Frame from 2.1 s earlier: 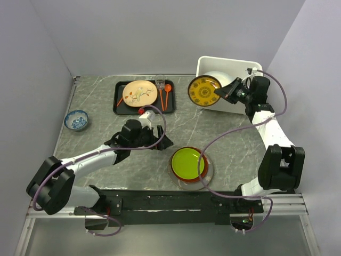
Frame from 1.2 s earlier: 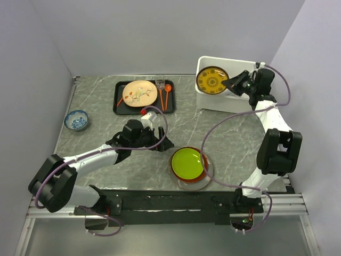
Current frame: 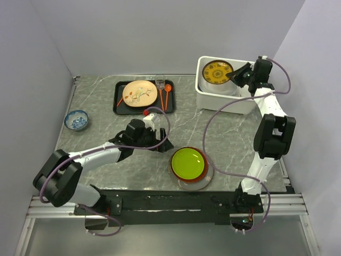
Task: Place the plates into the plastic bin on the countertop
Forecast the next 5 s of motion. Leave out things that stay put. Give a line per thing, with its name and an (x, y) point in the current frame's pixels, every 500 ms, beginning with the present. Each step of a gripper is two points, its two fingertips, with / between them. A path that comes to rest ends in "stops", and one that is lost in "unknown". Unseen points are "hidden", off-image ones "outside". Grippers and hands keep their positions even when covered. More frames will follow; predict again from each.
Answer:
yellow patterned plate: (218, 72) (219, 78) (220, 82) stops
robot's left gripper: (160, 144)/(173, 146) (159, 143)/(172, 146) (159, 144)/(172, 147) (159, 144)/(172, 147) (159, 141)/(171, 144) (160, 143)/(172, 147) (161, 145)/(173, 149) (165, 149)/(176, 152) (166, 148)/(178, 151) (168, 147)/(180, 151) (169, 147)/(181, 151)
robot's right gripper: (227, 75)/(228, 76) (226, 80)/(226, 80) (229, 85)/(229, 85) (225, 78)/(231, 87) (235, 70)/(243, 80) (222, 97)/(231, 105) (202, 124)/(211, 129) (200, 143)/(206, 147) (199, 154)/(204, 157) (200, 161)/(205, 164) (198, 163)/(204, 166)

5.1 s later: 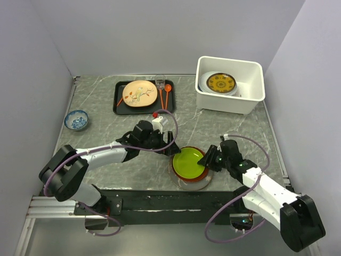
lime green plate: (189, 163) (187, 163) (187, 161) (186, 160) (186, 158) (188, 155) (191, 152) (190, 142) (190, 132) (194, 122) (200, 112)
robot's left gripper: (169, 147)/(181, 151) (169, 147)/(181, 150) (168, 146)/(180, 149) (164, 143)/(178, 146) (162, 143)/(176, 145) (162, 143)/(177, 144) (156, 138)/(171, 138) (154, 138)/(170, 138) (153, 137)/(168, 137) (148, 139)/(164, 139) (152, 141)/(168, 142)
robot's right gripper: (198, 163)/(203, 165) (198, 164)/(198, 164) (200, 163)/(200, 163) (200, 163)/(200, 163) (199, 160)/(199, 160) (205, 157)/(205, 157) (205, 154)/(205, 154) (204, 144)/(204, 144) (203, 135)/(203, 135) (207, 124)/(207, 124) (214, 118)/(214, 118)

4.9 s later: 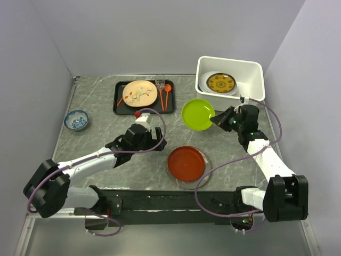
lime green plate: (198, 115) (207, 103) (211, 94) (215, 86) (221, 79) (225, 72) (226, 69) (225, 72) (223, 78) (221, 81) (220, 81)
robot's left gripper: (150, 141)/(166, 142) (155, 140)/(170, 142) (154, 139)/(169, 141) (153, 141)/(168, 142) (155, 141)/(170, 142) stops
robot's right gripper: (212, 119)/(212, 119) (220, 109)/(220, 109) (222, 102)/(222, 102) (229, 93)/(229, 93) (232, 88)/(232, 88) (235, 80)/(235, 80) (236, 77)/(236, 77) (235, 81)/(235, 81) (234, 84)/(234, 84) (232, 81)/(236, 88) (238, 68)/(243, 78)

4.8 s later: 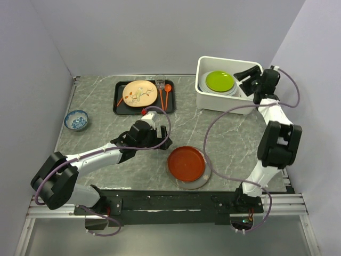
red scalloped plate: (186, 164) (186, 164) (187, 164) (187, 164) (187, 159) (186, 153) (187, 152) (188, 152) (187, 151) (188, 150) (187, 146)
robot's left gripper: (156, 140)/(172, 142) (159, 142)/(173, 144) (164, 148)/(172, 149) (171, 154)/(174, 155) (171, 151)/(171, 151) (169, 144)/(169, 144) (171, 145)/(171, 145) (172, 145)/(172, 145) (171, 143)/(171, 143) (163, 142)/(178, 143) (157, 135)/(172, 138)
robot's right gripper: (235, 74)/(240, 84) (224, 77)/(229, 85) (206, 110)/(213, 116) (205, 121)/(211, 127) (205, 121)/(210, 127) (203, 127)/(209, 132) (201, 136)/(207, 141) (198, 144)/(203, 148) (196, 147)/(197, 147) (197, 147)/(198, 148) (196, 141)/(197, 142)

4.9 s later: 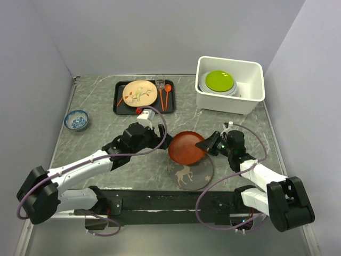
red scalloped plate: (188, 148) (185, 129) (189, 115) (196, 99) (206, 90) (213, 83) (216, 81) (218, 80) (220, 80) (221, 80) (223, 81)
robot's left gripper: (157, 136)/(173, 138) (155, 134)/(171, 137) (155, 135)/(170, 137) (155, 137)/(171, 140) (158, 139)/(174, 143) (159, 141)/(174, 144) stops
robot's right gripper: (196, 144)/(197, 145) (196, 126)/(196, 126) (199, 113)/(200, 113) (206, 99)/(207, 99) (217, 89)/(218, 90) (222, 85)/(223, 86) (226, 80)/(226, 81) (228, 78)/(229, 79) (230, 80)/(230, 82) (230, 79)/(231, 81) (231, 73)/(238, 83)

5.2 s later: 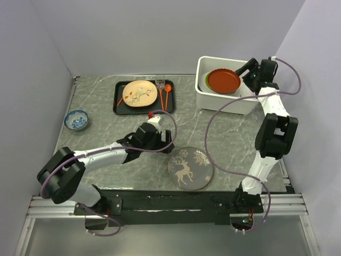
grey reindeer plate: (191, 169) (191, 169) (191, 169) (193, 169) (194, 170) (190, 163) (176, 147) (179, 143) stops
robot's left gripper: (158, 143)/(174, 146) (159, 146)/(174, 149) (168, 153)/(176, 156) (174, 160)/(177, 161) (178, 159)/(178, 160) (174, 151)/(175, 151) (160, 138)/(160, 138) (161, 134)/(162, 134) (163, 134)/(163, 134) (162, 134)/(162, 134) (160, 135)/(165, 134)
robot's right gripper: (236, 72)/(246, 83) (229, 68)/(240, 78) (214, 90)/(225, 98) (215, 101)/(226, 107) (213, 106)/(225, 112) (211, 111)/(223, 118) (199, 127)/(209, 131) (194, 137)/(202, 141) (191, 140)/(197, 143) (189, 142)/(189, 143) (189, 145)/(190, 145)

